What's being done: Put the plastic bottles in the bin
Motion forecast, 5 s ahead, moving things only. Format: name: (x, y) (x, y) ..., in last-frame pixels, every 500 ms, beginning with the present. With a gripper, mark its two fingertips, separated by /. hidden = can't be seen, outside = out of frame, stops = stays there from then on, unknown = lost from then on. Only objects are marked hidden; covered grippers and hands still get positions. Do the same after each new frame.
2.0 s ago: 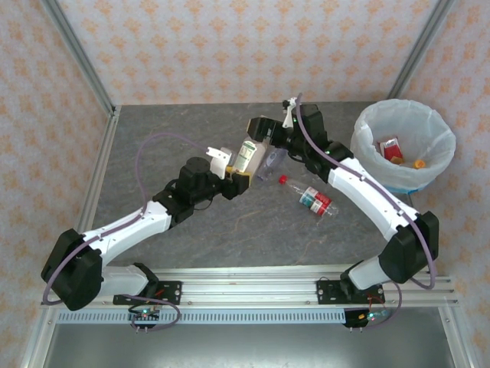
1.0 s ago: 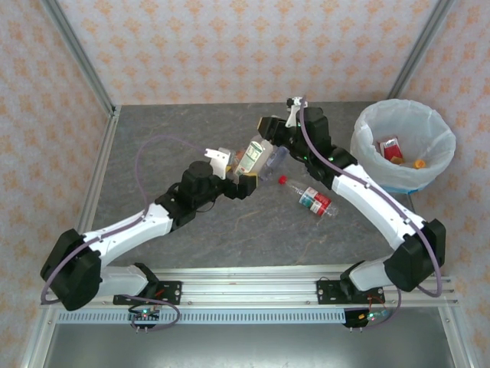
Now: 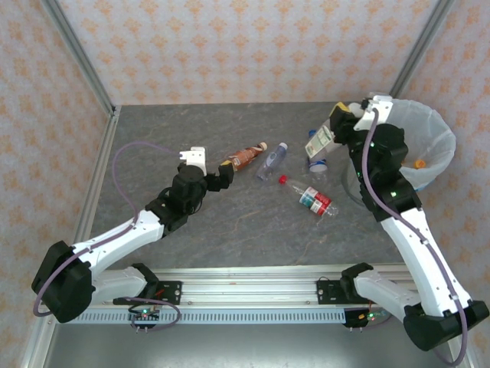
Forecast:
clear bottle with white-green label: (331, 133) (377, 121) (407, 127) (407, 137) (399, 158) stops
left gripper: (230, 162)/(201, 159) (231, 166)/(202, 162) (228, 166)/(199, 162) (227, 165)/(198, 162) (224, 162)/(194, 160) (221, 160)/(192, 161) (219, 159)/(190, 162) (220, 160)/(192, 163) (221, 160)/(193, 162) (221, 160)/(193, 162) (217, 161)/(189, 162)
right gripper: (337, 106)/(354, 120) (391, 95)/(403, 113) (420, 96)/(433, 113) (420, 113)/(435, 129) (407, 117)/(451, 148) (375, 116)/(412, 138) (342, 115)/(374, 127) (286, 156)/(309, 153) (283, 188)/(303, 173) (286, 198)/(304, 182) (287, 203)/(303, 186)

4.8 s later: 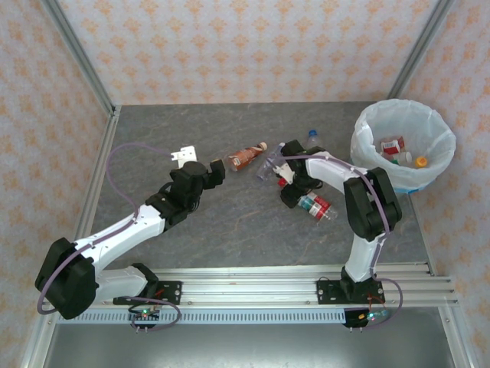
red-capped water bottle: (309, 201) (308, 202) (305, 203) (306, 203) (308, 192) (311, 182) (317, 157) (336, 134) (379, 113) (409, 112) (416, 123)
left gripper: (221, 160)/(193, 162) (211, 161)/(182, 163) (211, 163)/(182, 164) (214, 163)/(185, 165) (214, 164)/(185, 165) (216, 161)/(188, 163) (219, 161)/(190, 162) stops
right gripper: (287, 202)/(304, 185) (287, 205)/(302, 187) (286, 205)/(299, 189) (287, 205)/(299, 189) (289, 194)/(304, 179) (292, 180)/(313, 168) (303, 146)/(327, 145) (327, 118)/(351, 125) (373, 95)/(395, 107) (406, 94)/(436, 108) (404, 102)/(441, 118)

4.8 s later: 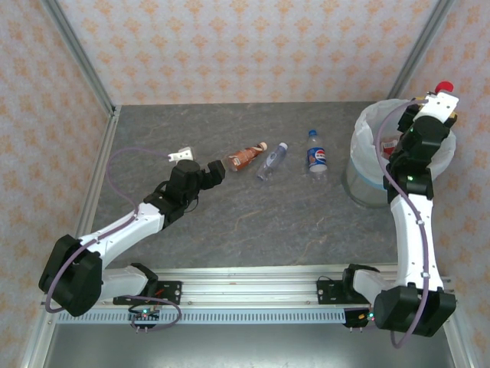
red-capped water bottle: (418, 119) (412, 129) (407, 138) (401, 148) stops
left gripper: (220, 161)/(192, 161) (224, 161)/(196, 160) (227, 161)/(199, 159) stops
right gripper: (416, 100)/(455, 117) (385, 105)/(420, 119) (354, 110)/(385, 122) (322, 115)/(350, 125) (284, 129)/(308, 134) (271, 136)/(293, 138) (282, 141)/(308, 140) (297, 148)/(326, 147) (298, 159)/(330, 160) (298, 160)/(327, 162) (298, 160)/(325, 162)

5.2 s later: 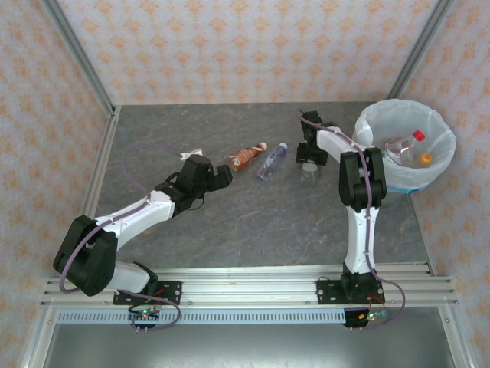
blue-capped Pepsi bottle: (310, 156) (307, 146) (305, 136) (311, 121) (332, 109) (376, 103) (421, 102) (422, 108) (406, 126) (395, 138) (395, 138)
left gripper: (228, 166)/(201, 162) (228, 166)/(201, 162) (228, 166)/(201, 162) (229, 166)/(202, 162) (230, 166)/(204, 162) (232, 166)/(205, 162) (232, 166)/(205, 162) (233, 166)/(206, 161) (236, 162)/(211, 155) (240, 160)/(217, 150) (246, 159)/(228, 145)
right gripper: (299, 159)/(324, 162) (295, 149)/(320, 153) (292, 139)/(316, 144) (296, 125)/(321, 130) (315, 111)/(340, 119) (359, 100)/(382, 114) (404, 96)/(426, 113) (406, 101)/(432, 119) (398, 105)/(434, 132) (373, 112)/(412, 138) (324, 123)/(354, 133)

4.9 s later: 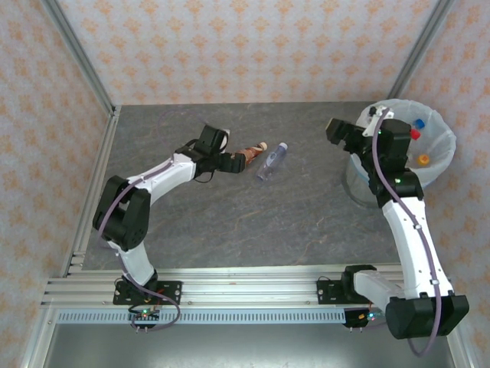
brown coffee bottle: (245, 157) (245, 157) (246, 157) (247, 157) (251, 154) (257, 150) (263, 145) (267, 143) (269, 143) (275, 143) (284, 144)
left gripper: (245, 159)/(226, 145) (250, 162)/(235, 147) (250, 163)/(237, 149) (250, 164)/(238, 151) (252, 164)/(240, 152) (257, 163)/(243, 151) (263, 162)/(245, 150) (266, 161)/(248, 150) (269, 161)/(249, 150) (267, 160)/(246, 150) (262, 159)/(239, 151)
right gripper: (329, 120)/(358, 133) (310, 129)/(340, 136) (309, 132)/(340, 137) (310, 134)/(341, 139) (306, 131)/(335, 140) (298, 124)/(323, 139) (290, 117)/(310, 138) (285, 116)/(301, 137) (282, 120)/(294, 136) (285, 122)/(295, 136) (293, 122)/(303, 136)

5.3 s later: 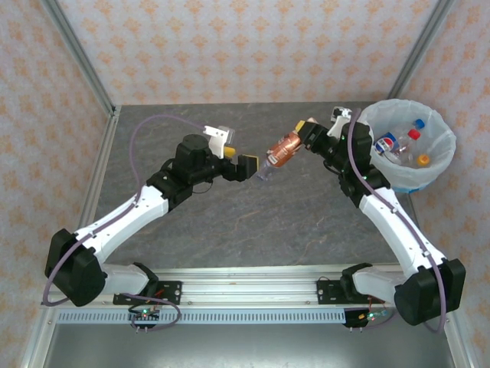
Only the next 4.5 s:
brown coffee bottle: (289, 145) (310, 141) (330, 138) (370, 138) (401, 139) hidden hidden hidden hidden (425, 140)
left gripper: (258, 159)/(234, 151) (250, 155)/(223, 148) (241, 151)/(213, 146) (242, 151)/(214, 146) (243, 151)/(215, 146) (244, 153)/(216, 148) (247, 157)/(220, 150) (250, 161)/(225, 152) (262, 166)/(241, 155) (274, 173)/(257, 159)
right gripper: (299, 123)/(309, 136) (318, 120)/(331, 135) (338, 118)/(354, 133) (376, 118)/(392, 133) (409, 117)/(428, 132) (415, 113)/(454, 129) (399, 108)/(462, 125) (383, 110)/(440, 127) (348, 115)/(383, 129) (324, 123)/(352, 137)

